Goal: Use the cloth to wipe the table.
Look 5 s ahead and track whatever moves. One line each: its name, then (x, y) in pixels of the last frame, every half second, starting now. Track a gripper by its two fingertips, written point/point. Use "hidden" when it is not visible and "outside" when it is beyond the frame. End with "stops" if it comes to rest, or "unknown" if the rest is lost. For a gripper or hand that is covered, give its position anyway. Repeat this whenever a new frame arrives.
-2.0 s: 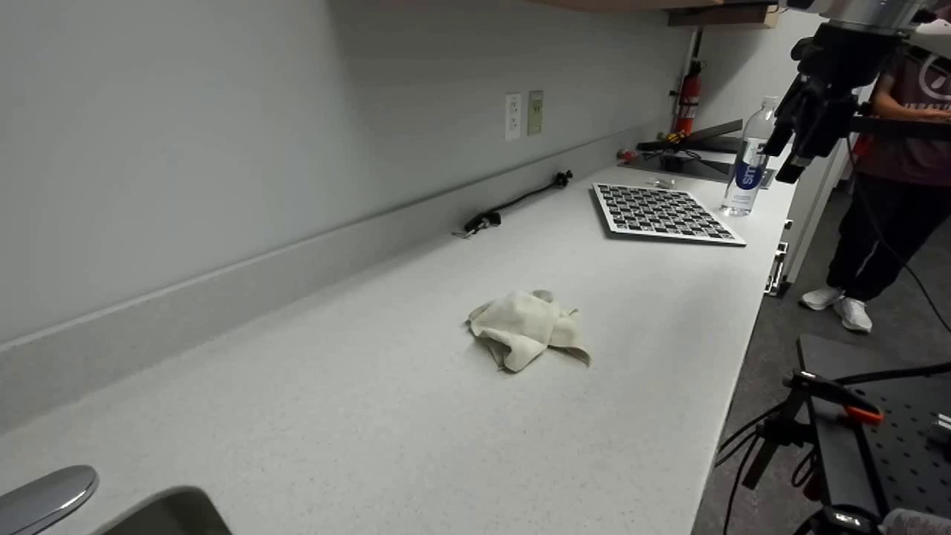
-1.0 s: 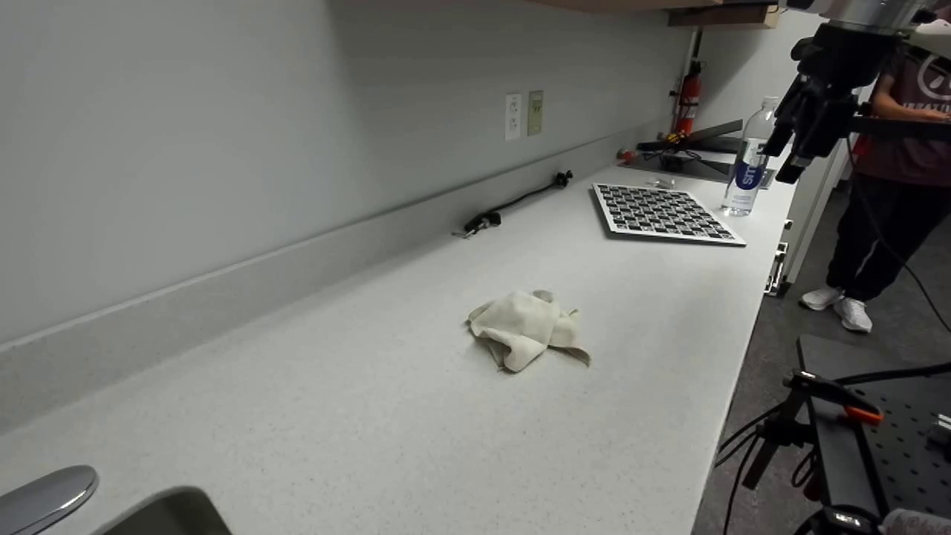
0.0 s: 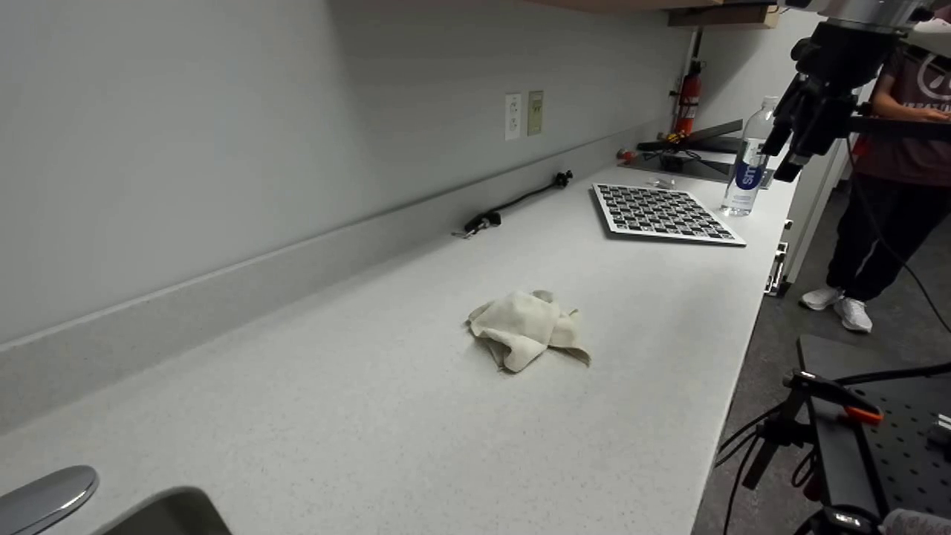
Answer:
gripper: (771, 153)/(783, 178) (771, 155)/(784, 178) (697, 140)/(704, 160) (695, 140)/(702, 160) (691, 152)/(701, 174) (654, 188)/(666, 213) (617, 221)/(629, 251) (617, 222)/(628, 252) (589, 244)/(586, 273) (550, 277)/(537, 307) (540, 300)/(522, 329)

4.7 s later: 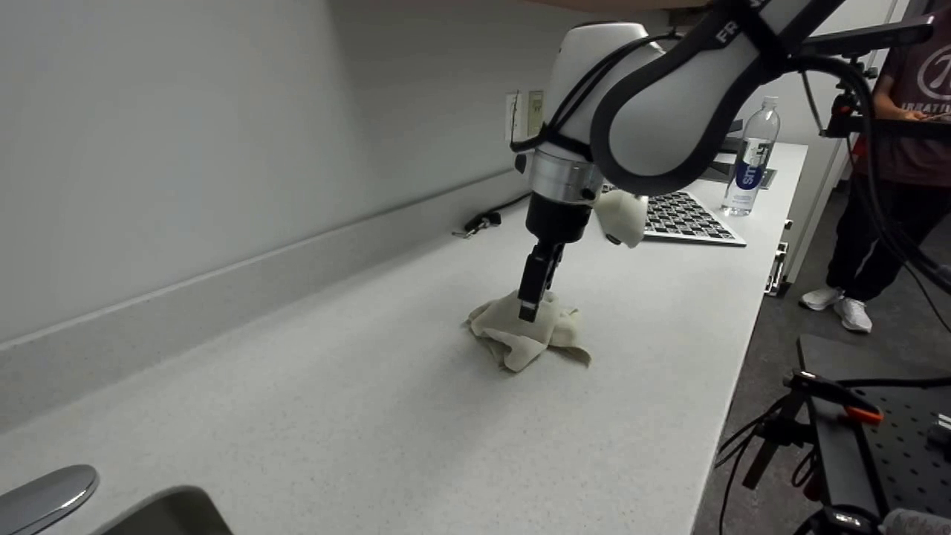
off-white cloth: (526, 328) (526, 329) (522, 334) (510, 346) (476, 411) (464, 495) (486, 456) (427, 361) (395, 343) (445, 359) (536, 400)
gripper: (543, 288)/(528, 318) (542, 304)/(523, 332) (538, 318)/(524, 336) (519, 339)/(517, 343) (481, 402)/(479, 407) (473, 494)/(473, 503) (490, 441)/(493, 447) (430, 353)/(430, 358) (405, 337)/(403, 342) (445, 345)/(443, 349) (541, 392)/(539, 397)

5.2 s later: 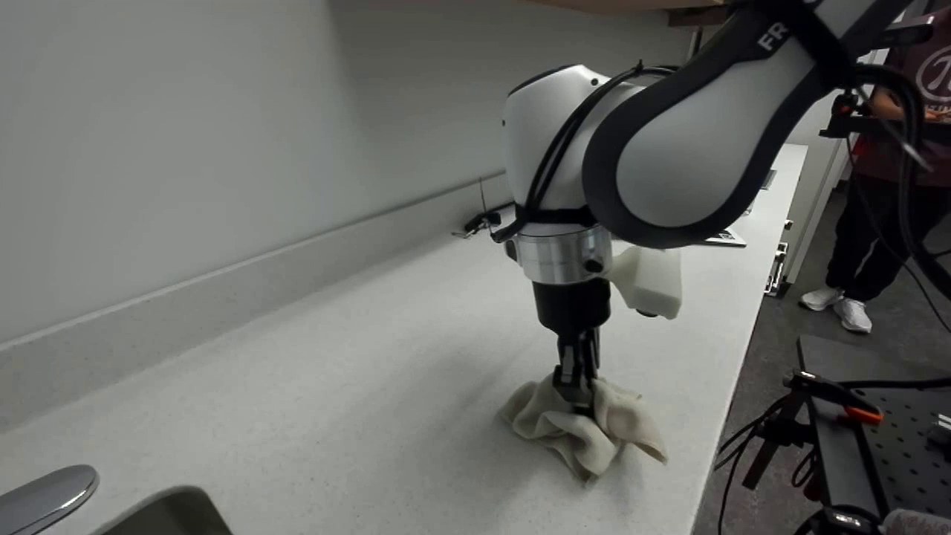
off-white cloth: (581, 422) (602, 426) (522, 398) (427, 369) (426, 361) (433, 355) (481, 362) (540, 373) (579, 380) (487, 362) (425, 354)
gripper: (587, 411)/(586, 416) (611, 416)/(610, 421) (535, 385)/(533, 390) (436, 358)/(433, 362) (400, 343)/(397, 347) (431, 344)/(428, 349) (514, 368)/(512, 372) (610, 385)/(610, 390) (589, 361)/(588, 366) (502, 350)/(500, 354) (421, 346)/(418, 351)

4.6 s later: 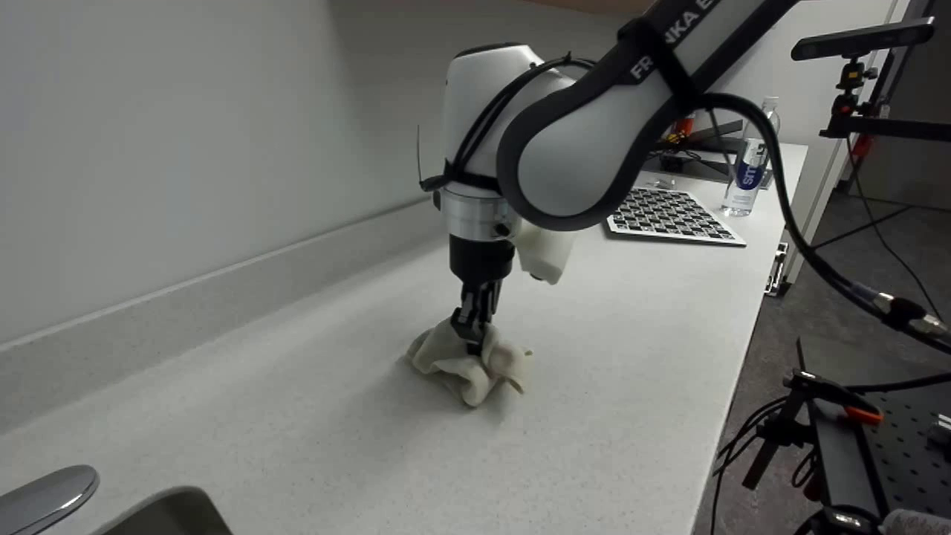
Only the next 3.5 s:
off-white cloth: (468, 358) (414, 353) (451, 372) (516, 367) (572, 355) (569, 369) stops
gripper: (480, 348)/(478, 352) (419, 349)/(416, 353) (439, 358)/(436, 363) (536, 379)/(534, 384) (583, 326)/(580, 332) (582, 283)/(571, 303) (595, 235)/(589, 258) (620, 183)/(620, 199)

